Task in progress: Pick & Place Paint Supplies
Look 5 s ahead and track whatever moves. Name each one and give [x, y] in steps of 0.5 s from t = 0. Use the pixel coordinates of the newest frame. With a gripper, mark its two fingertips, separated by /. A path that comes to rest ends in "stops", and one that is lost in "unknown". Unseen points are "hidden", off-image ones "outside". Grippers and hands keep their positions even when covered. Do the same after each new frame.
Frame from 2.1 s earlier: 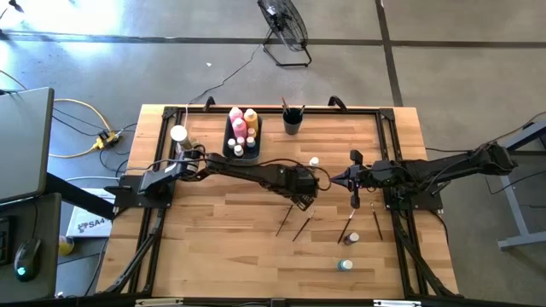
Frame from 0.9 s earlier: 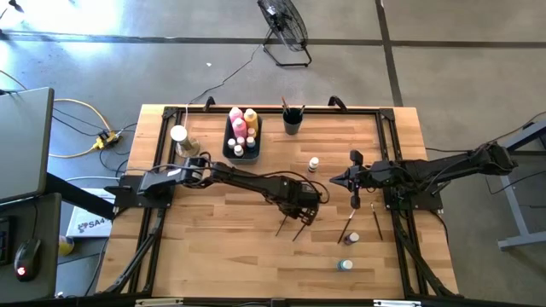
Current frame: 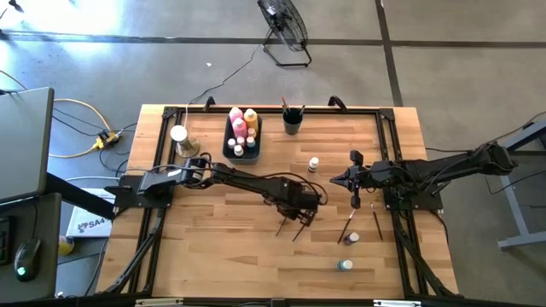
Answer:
thin dark paintbrush: [284, 220] [281, 218] [279, 217] [275, 215] [270, 213] stops
robot's left gripper: [292, 213]/[292, 213] [290, 216]/[290, 216] [284, 217]/[284, 217] [281, 213]/[281, 213] [278, 197]/[278, 197] [272, 178]/[272, 178] [274, 169]/[274, 169] [286, 149]/[286, 149] [281, 146]/[281, 146] [277, 153]/[277, 153] [271, 153]/[271, 153]

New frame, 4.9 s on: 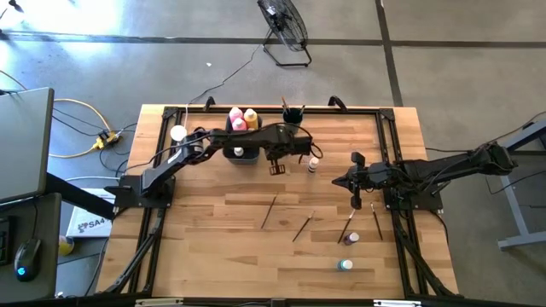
robot's left gripper: [271, 150]/[271, 150] [306, 157]/[306, 157] [317, 176]/[317, 176] [298, 168]/[298, 168] [276, 157]/[276, 157] [280, 165]/[280, 165] [273, 167]/[273, 167] [274, 173]/[274, 173] [278, 174]/[279, 175] [278, 175]/[283, 179] [276, 181]/[281, 186]

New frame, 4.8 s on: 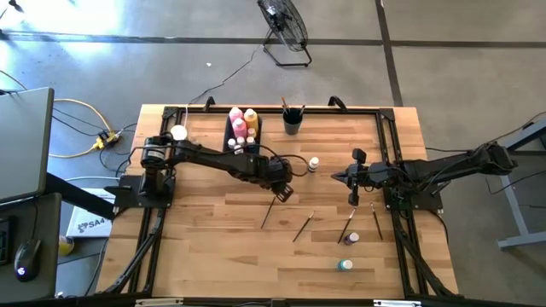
thin dark paintbrush: [269, 211] [269, 211] [269, 211] [269, 211] [269, 211] [269, 211] [269, 211] [269, 211] [265, 209] [269, 196] [271, 176]
robot's left gripper: [278, 179]/[283, 183] [275, 186]/[280, 190] [275, 186]/[279, 190] [276, 186]/[281, 189] [278, 186]/[283, 190] [276, 187]/[281, 191] [274, 188]/[278, 191] [275, 187]/[275, 188] [275, 186]/[275, 186] [283, 176]/[283, 176] [284, 155]/[284, 155]

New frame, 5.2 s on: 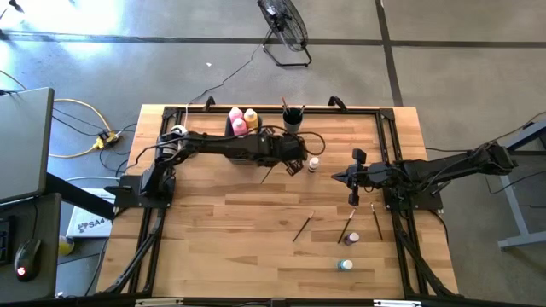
thin dark paintbrush: [272, 168] [280, 147] [288, 117] [289, 105] [291, 109] [292, 113] stops
robot's left gripper: [286, 146]/[286, 146] [293, 127]/[293, 127] [301, 94]/[301, 94] [305, 78]/[305, 78] [302, 85]/[302, 85] [300, 95]/[300, 95] [299, 94]/[299, 94] [300, 94]/[302, 95] [300, 84]/[307, 91] [303, 86]/[310, 93] [308, 106]/[314, 114]

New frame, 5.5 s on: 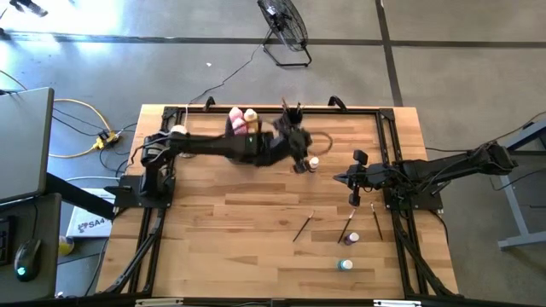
robot's left gripper: [303, 130]/[308, 139] [295, 150]/[300, 159] [301, 165]/[304, 175] [287, 164]/[289, 174] [260, 168]/[260, 179] [250, 167]/[249, 177] [249, 168]/[249, 178] [249, 168]/[248, 179] [249, 168]/[248, 179] [249, 169]/[248, 180] [246, 158]/[247, 168]
robot's right gripper: [333, 178]/[333, 178] [333, 178]/[333, 178] [333, 177]/[333, 177] [333, 177]/[333, 177] [332, 177]/[332, 177] [331, 176]/[331, 176] [331, 176]/[331, 176] [332, 168]/[332, 168] [337, 155]/[337, 155] [366, 173]/[366, 173] [378, 192]/[378, 192]

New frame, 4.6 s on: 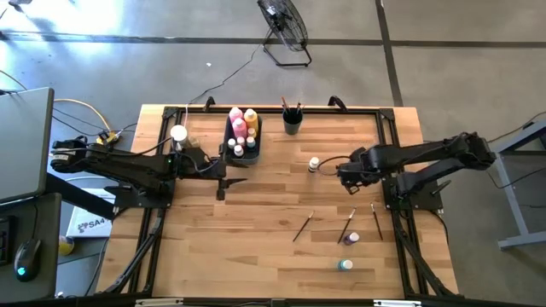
white-tipped black paintbrush: [346, 226] [346, 226] [346, 226] [346, 226] [346, 226] [346, 226] [344, 226] [339, 225] stops
robot's left gripper: [249, 168]/[248, 178] [246, 157]/[247, 167] stops
robot's right gripper: [369, 176]/[369, 176] [378, 192]/[378, 192] [364, 197]/[364, 197] [359, 211]/[359, 211] [355, 213]/[355, 213] [356, 216]/[356, 216] [351, 214]/[351, 214] [335, 211]/[335, 211] [329, 200]/[329, 200] stops

